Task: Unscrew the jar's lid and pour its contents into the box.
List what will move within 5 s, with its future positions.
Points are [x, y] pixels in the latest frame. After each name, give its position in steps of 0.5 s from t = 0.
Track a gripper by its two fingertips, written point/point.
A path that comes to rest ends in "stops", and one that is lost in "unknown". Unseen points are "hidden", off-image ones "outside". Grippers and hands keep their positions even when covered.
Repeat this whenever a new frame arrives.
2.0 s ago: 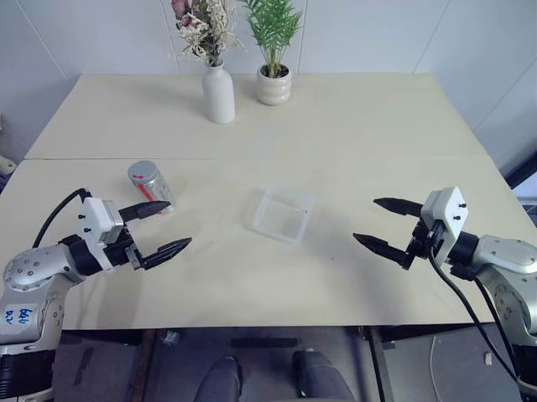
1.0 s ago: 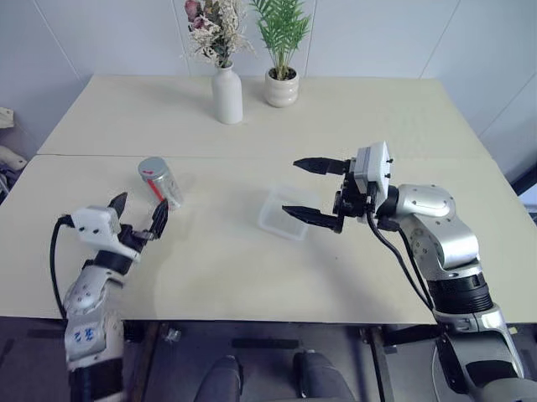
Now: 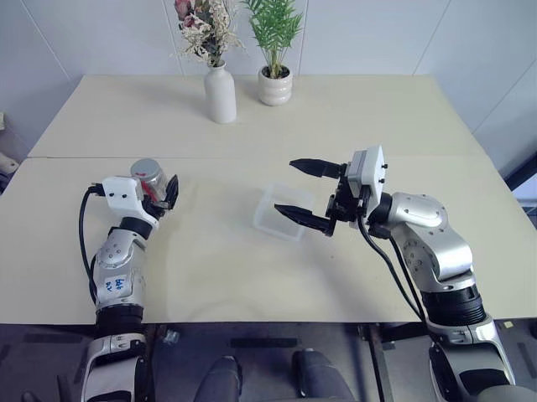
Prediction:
silver jar with red stripe: [154, 188] [157, 187] [224, 192] [252, 203] [253, 201] [254, 204] [258, 220] [261, 231] stops
grey lid with red mark: [144, 170] [147, 168] [219, 171] [248, 181] [249, 180] [253, 183] [258, 198] [259, 210] [259, 212] [258, 215] [259, 211]
left gripper: [137, 173]/[176, 174] [139, 174]/[168, 174] [218, 172]/[240, 188] [245, 183]/[260, 206] [247, 181]/[263, 203] [250, 185]/[266, 209] [259, 199]/[272, 226] [263, 209]/[276, 239] stops
right gripper: [289, 163]/[274, 205] [289, 164]/[273, 204] [263, 150]/[237, 182] [257, 164]/[229, 193] [252, 168]/[232, 191] [253, 170]/[239, 197] [253, 183]/[249, 214] [251, 194]/[253, 229] [253, 195]/[251, 236] [254, 196]/[249, 244] [245, 187]/[239, 235]

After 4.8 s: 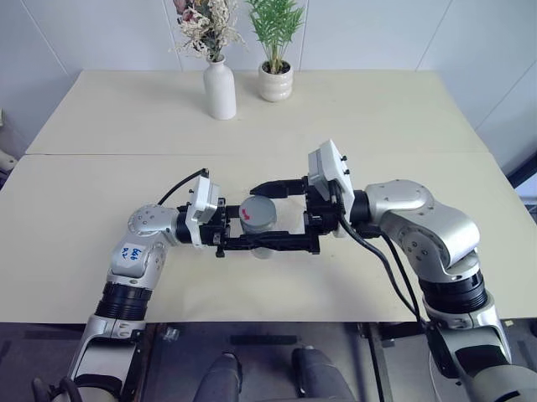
right gripper: [249, 192]/[243, 241] [239, 181]/[232, 226] [246, 179]/[239, 223] [276, 174]/[267, 215] [285, 180]/[282, 219] [253, 190]/[243, 232] [240, 184]/[230, 224] [248, 184]/[240, 224] [257, 183]/[249, 224] [289, 180]/[280, 214] [306, 178]/[296, 209]

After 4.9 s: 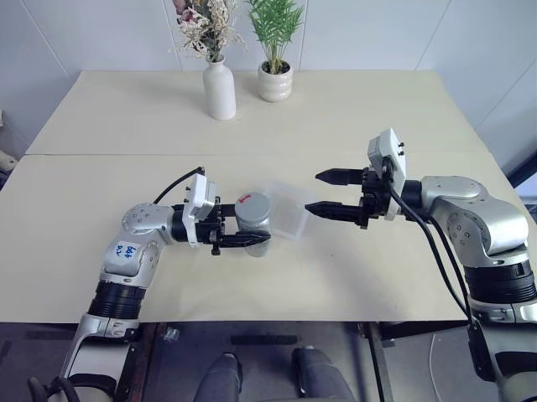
right gripper: [315, 176]/[305, 206] [270, 184]/[262, 222] [244, 185]/[236, 225] [242, 183]/[235, 222] [249, 183]/[242, 221] [256, 182]/[249, 219] [258, 179]/[251, 217] [254, 177]/[247, 214] [242, 186]/[235, 224] [239, 193]/[234, 226] [239, 190]/[235, 218]

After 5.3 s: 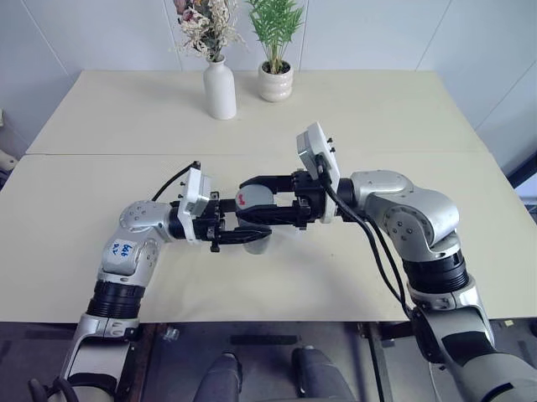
silver jar with red stripe: [255, 225] [258, 234] [253, 229] [245, 218] [243, 213] [240, 187] [268, 144] [308, 115] [295, 111] [267, 102] [175, 162]
grey lid with red mark: [254, 201] [260, 183] [332, 144] [406, 203] [396, 212] [396, 211] [403, 212] [409, 214] hidden hidden hidden
left gripper: [259, 205]/[272, 232] [263, 214]/[274, 243] [258, 214]/[268, 240] [250, 202]/[262, 228] [248, 196]/[260, 222] [243, 171]/[257, 193] [272, 136]/[286, 138] [315, 116]/[331, 109] [300, 108]/[314, 98] [263, 106]/[274, 86] [163, 153]/[192, 157]
right gripper: [239, 185]/[235, 214] [239, 168]/[242, 201] [321, 131]/[311, 153] [400, 193]/[385, 200] [397, 193]/[374, 204] [382, 167]/[363, 193] [368, 175]/[350, 204] [358, 185]/[341, 214] [356, 184]/[338, 212] [349, 184]/[331, 213] [320, 178]/[312, 219]

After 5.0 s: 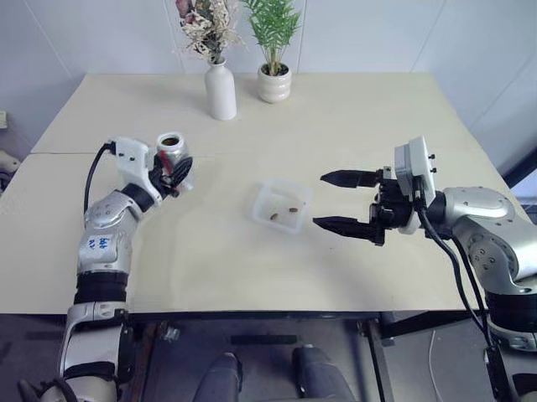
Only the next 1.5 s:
silver jar with red stripe: [175, 162] [125, 178] [132, 175] [133, 175]
left gripper: [163, 153]/[192, 157] [107, 167]/[137, 169] [116, 163]/[146, 165] [91, 153]/[133, 159]
right gripper: [320, 178]/[312, 219] [300, 166]/[293, 215] [304, 171]/[294, 218] [306, 180]/[298, 226]

